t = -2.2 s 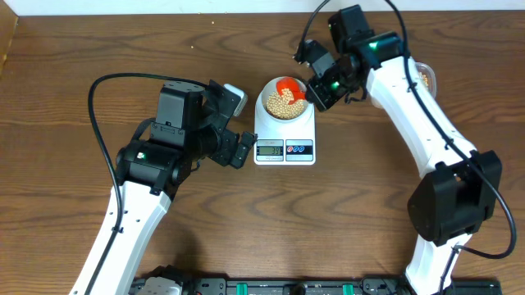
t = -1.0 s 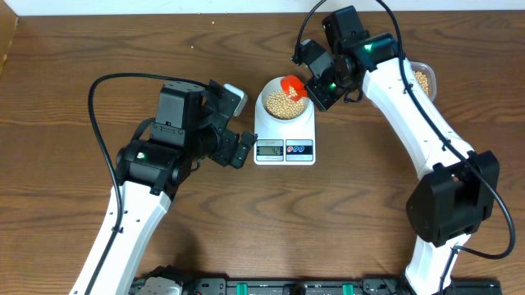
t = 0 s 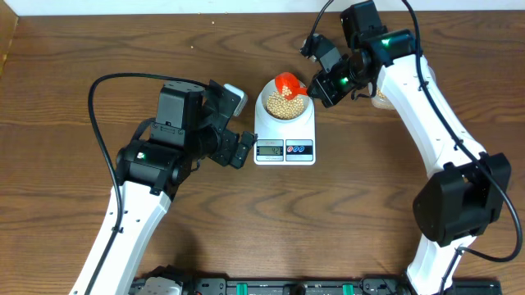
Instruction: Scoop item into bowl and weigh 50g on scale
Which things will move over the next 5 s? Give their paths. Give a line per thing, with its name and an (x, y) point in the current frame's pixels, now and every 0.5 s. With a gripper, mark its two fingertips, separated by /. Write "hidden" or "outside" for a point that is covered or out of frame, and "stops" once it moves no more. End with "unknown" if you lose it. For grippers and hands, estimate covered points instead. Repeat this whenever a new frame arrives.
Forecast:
red measuring scoop: (291, 86) (291, 86) (291, 87) (293, 82) (313, 74) (358, 65) (402, 55) (417, 57) (412, 66) (407, 75) (401, 79)
robot's right gripper: (310, 92)/(310, 92) (310, 92)/(310, 92) (304, 98)/(304, 98) (305, 92)/(305, 92) (329, 83)/(329, 83) (389, 70)/(389, 70) (423, 64)/(423, 64) (428, 73)/(428, 73) (420, 84)/(420, 84) (415, 85)/(415, 85) (401, 86)/(401, 86)

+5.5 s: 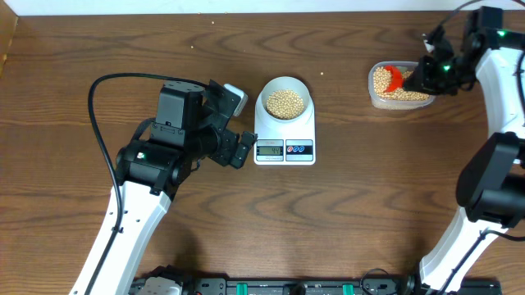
red measuring scoop: (395, 79) (409, 79) (412, 73) (398, 67) (360, 68) (322, 68) (300, 74) (300, 84) (298, 88) stops
robot's right gripper: (406, 86)/(406, 86) (423, 86)/(423, 86) (434, 82)/(434, 82) (420, 76)/(420, 76) (377, 55)/(377, 55) (334, 65)/(334, 65) (323, 80)/(323, 80) (318, 89)/(318, 89) (318, 91)/(318, 91) stops

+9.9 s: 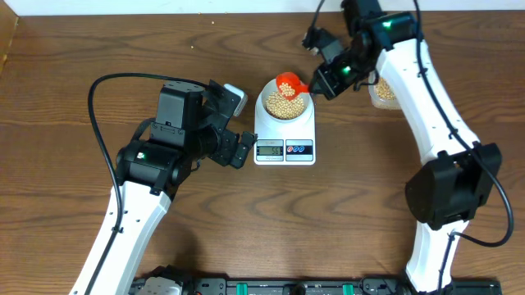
red measuring scoop: (293, 86) (329, 74) (398, 73) (425, 79) hidden (371, 36) (336, 50) (293, 68) (293, 76) (293, 83) (292, 89)
robot's right gripper: (312, 89)/(312, 89) (350, 73)/(350, 73) (414, 80)/(414, 80) (435, 84)/(435, 84) (432, 72)/(432, 72) (386, 52)/(386, 52) (329, 45)/(329, 45) (316, 73)/(316, 73) (315, 82)/(315, 82) (313, 89)/(313, 89) (312, 92)/(312, 92)

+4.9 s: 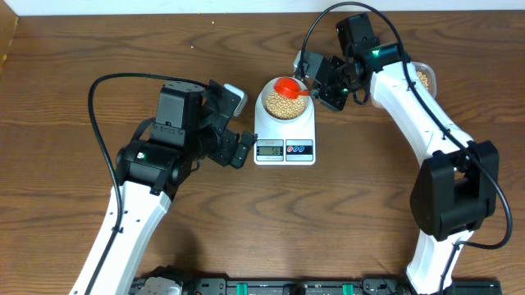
red measuring scoop: (292, 88) (291, 91) (286, 98) (285, 98) (288, 93) (292, 85) (291, 83) (319, 74) (384, 53) (427, 66) (425, 77)
robot's right gripper: (312, 93)/(312, 93) (310, 94)/(310, 94) (304, 104)/(304, 104) (305, 103)/(305, 103) (308, 99)/(308, 99) (316, 91)/(316, 91) (315, 90)/(315, 90) (331, 78)/(331, 78) (402, 65)/(402, 65) (446, 82)/(446, 82) (429, 89)/(429, 89)

